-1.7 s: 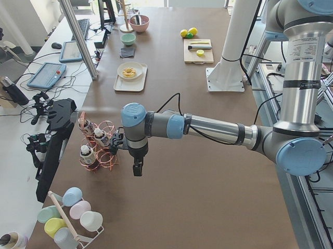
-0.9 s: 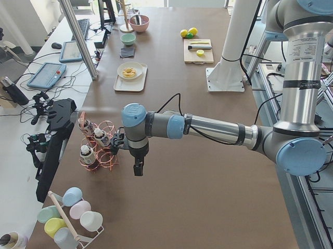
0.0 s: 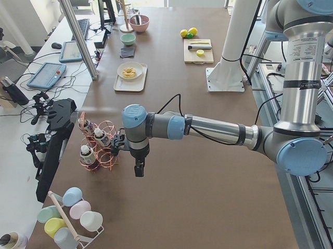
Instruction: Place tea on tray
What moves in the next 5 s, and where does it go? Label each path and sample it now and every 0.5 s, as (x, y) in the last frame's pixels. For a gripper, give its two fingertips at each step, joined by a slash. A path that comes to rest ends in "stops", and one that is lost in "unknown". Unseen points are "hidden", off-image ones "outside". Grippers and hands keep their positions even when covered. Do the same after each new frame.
robot's left gripper: (141, 175)/(144, 158) (134, 164)/(139, 148) (122, 144)/(128, 129) (121, 136)/(128, 122) (115, 133)/(120, 119) (108, 131)/(112, 118) (102, 135)/(106, 122) (99, 136)/(104, 124) (97, 139)/(102, 127) (97, 138)/(101, 128) (97, 136)/(99, 131)

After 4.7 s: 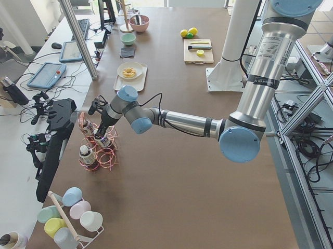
tea bottle with white cap: (103, 140) (103, 136) (102, 132) (102, 128) (108, 115) (115, 102) (126, 90) (139, 79) (151, 68) (158, 65) (160, 65)
robot's left gripper: (97, 136)/(99, 131) (97, 135)/(99, 130) (97, 127)/(99, 122) (97, 116)/(99, 111) (98, 100)/(100, 95) (107, 89)/(108, 84) (123, 78)/(123, 74) (137, 66)/(137, 63) (150, 57)/(150, 54) (157, 53)/(157, 50) (161, 56)/(160, 53)

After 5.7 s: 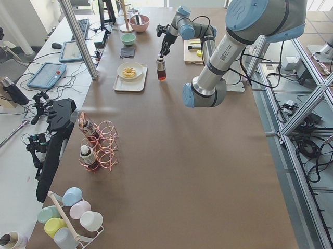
robot's left gripper: (161, 59)/(161, 56) (162, 60)/(162, 57) (162, 61)/(161, 58) (162, 60)/(162, 52) (153, 63)/(155, 56) (145, 74)/(149, 67) (141, 89)/(145, 80) (134, 106)/(138, 96) (124, 130)/(132, 119) (125, 145)/(132, 133) (127, 160)/(133, 146)
robot's right gripper: outside outside outside outside outside outside (158, 3)/(160, 0) (156, 9)/(159, 6) (155, 16)/(157, 13) (156, 28)/(159, 24) (164, 40)/(167, 35)

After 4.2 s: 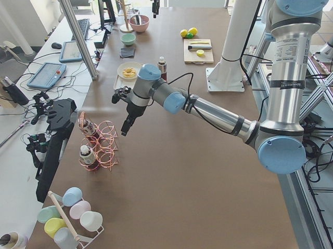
tea bottle with white cap: (162, 72) (162, 72) (162, 72) (162, 72) (162, 72) (162, 72) (162, 72) (162, 71) (160, 70) (153, 65) (141, 64)
robot's left gripper: (124, 136)/(131, 125) (126, 150)/(132, 138) (129, 164)/(134, 149) (131, 169)/(139, 153) (130, 172)/(139, 156) (130, 173)/(139, 156) (130, 173)/(138, 157) (129, 173)/(138, 157) (128, 175)/(137, 159) (123, 173)/(133, 157) (120, 174)/(129, 157)
robot's right gripper: (155, 19)/(157, 16) (159, 32)/(161, 28) (166, 43)/(169, 38) (167, 51)/(170, 45) (162, 57)/(165, 49) (159, 59)/(161, 52) (160, 62)/(161, 55) (161, 63)/(162, 56) (158, 60)/(159, 57) (150, 53)/(151, 50) (137, 52)/(138, 49)

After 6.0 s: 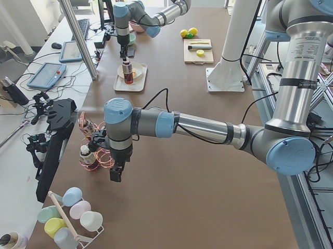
robot's left gripper: (119, 180)/(127, 162) (119, 180)/(127, 162) (118, 180)/(126, 162) (115, 181)/(124, 163) (115, 182)/(124, 164) (115, 184)/(124, 166) (116, 186)/(125, 167) (122, 190)/(129, 171) (122, 189)/(130, 170) (124, 184)/(132, 165) (135, 190)/(141, 170)
robot's right gripper: (124, 60)/(125, 57) (125, 63)/(125, 60) (124, 63)/(125, 61) (123, 64)/(125, 58) (122, 58)/(124, 50) (129, 40)/(132, 32) (139, 20)/(139, 10) (146, 4)/outside (158, 3)/outside (165, 5)/outside (168, 4)/outside

